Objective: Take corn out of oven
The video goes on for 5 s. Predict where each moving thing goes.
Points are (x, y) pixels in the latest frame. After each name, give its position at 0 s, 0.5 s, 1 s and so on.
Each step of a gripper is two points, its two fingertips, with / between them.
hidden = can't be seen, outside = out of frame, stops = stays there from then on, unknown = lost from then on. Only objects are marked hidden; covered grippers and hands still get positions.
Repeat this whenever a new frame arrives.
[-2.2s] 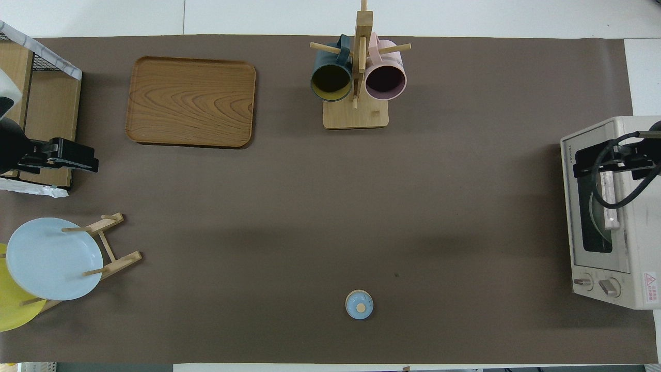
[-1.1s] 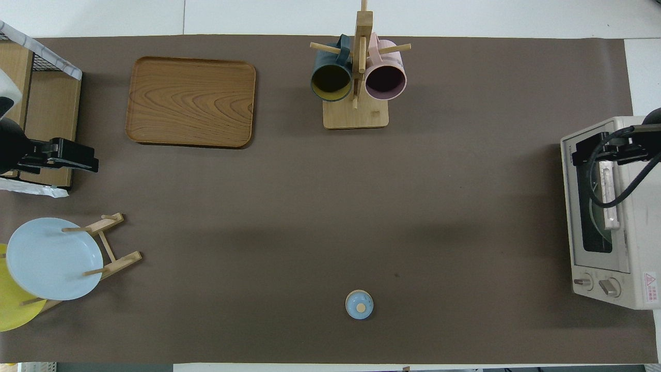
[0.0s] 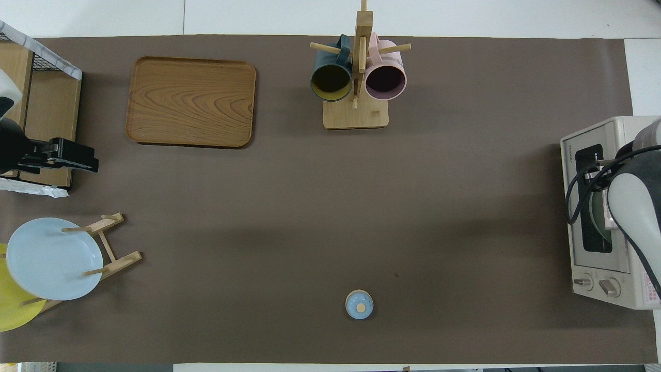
toaster oven door: (597, 196) (597, 196) (597, 196) (597, 196) (587, 197) (572, 198) (552, 199) (538, 202) stops
robot's right gripper: (593, 186)/(593, 186) (610, 188)/(610, 188) (608, 190)/(607, 190) (605, 191)/(604, 191) (591, 192)/(591, 192) (561, 193)/(561, 193) (520, 193)/(520, 193) (499, 195)/(499, 195) (493, 196)/(492, 196) (497, 189)/(497, 189) (501, 186)/(500, 186)

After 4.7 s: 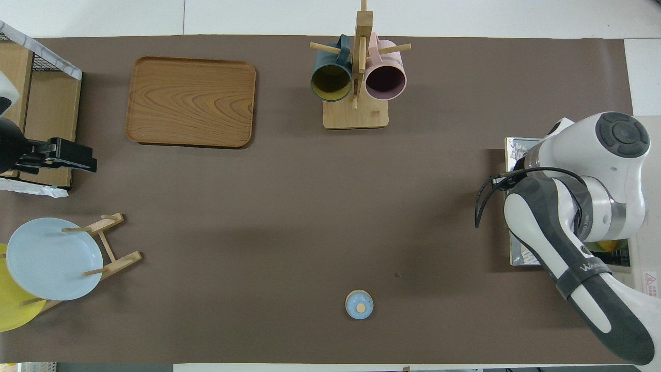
pale green plate: (618, 206) (618, 206) hidden (616, 206) (606, 205) (596, 205) (590, 205) (591, 206) (586, 205) hidden (378, 196)
yellow corn cob: (606, 213) (606, 213) hidden (605, 212) (597, 210) (589, 208) (588, 206) (590, 207) (588, 206) hidden (386, 197)
robot's right gripper: (501, 186)/(501, 186) (498, 187)/(498, 187) (488, 197)/(488, 197) (481, 190)/(481, 190) (559, 199)/(528, 198) (551, 210)/(523, 210) (560, 215)/(535, 215) (558, 219)/(544, 219) (542, 213)/(540, 214) (480, 201)/(479, 202) (370, 198)/(369, 198)

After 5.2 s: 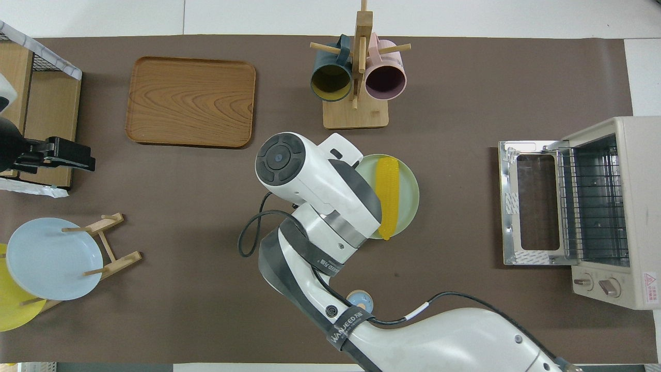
toaster oven door: (535, 203) (535, 203) (535, 203) (535, 203) (535, 203) (535, 203) (539, 202) (565, 199) (591, 196) (594, 196) (597, 196)
pale green plate: (378, 196) (343, 206) (344, 207) hidden (344, 207) stops
yellow corn cob: (386, 197) (354, 207) hidden hidden (344, 207) (344, 207) (344, 207) (344, 207) (330, 197) (301, 176) (264, 149)
robot's left gripper: (88, 162)/(33, 165) (83, 160)/(29, 164) (87, 160)/(33, 164) (96, 161)/(43, 164) (175, 175)/(126, 171) (288, 187)/(244, 186) (341, 185)/(302, 185) (353, 182)/(318, 182) (356, 189)/(324, 188) (342, 184)/(321, 184) (267, 125)/(245, 129)
robot's right gripper: (341, 201)/(340, 201) (307, 209)/(306, 209) (307, 200)/(287, 198) (368, 182)/(351, 180) (448, 217)/(440, 216) (495, 233)/(486, 232) (500, 235)/(491, 235) (560, 235)/(549, 235) (606, 236)/(592, 238) (612, 235)/(593, 237) (628, 204)/(588, 208)

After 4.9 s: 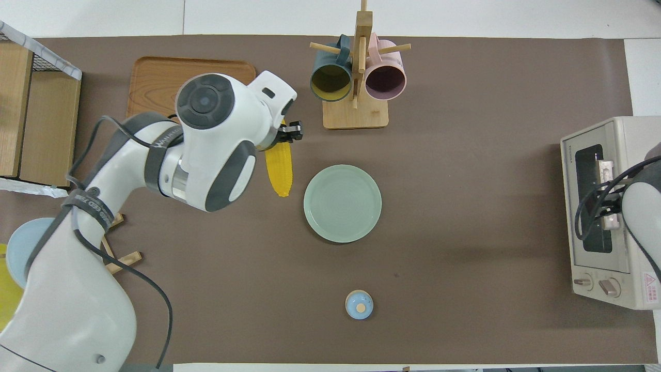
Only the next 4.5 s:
yellow corn cob: (278, 159) (209, 110) (187, 94) stops
robot's left gripper: (288, 136)/(265, 139) (215, 93)/(194, 96) (197, 78)/(177, 81) (200, 77)/(180, 79) (193, 67)/(157, 70) (135, 87)/(88, 91) (36, 132)/outside (17, 174)/outside (51, 169)/outside (51, 164)/outside
robot's right gripper: (625, 213)/(593, 216) (630, 175)/(576, 182) (611, 169)/(557, 173) (614, 177)/(559, 179) (614, 185)/(558, 187) stops

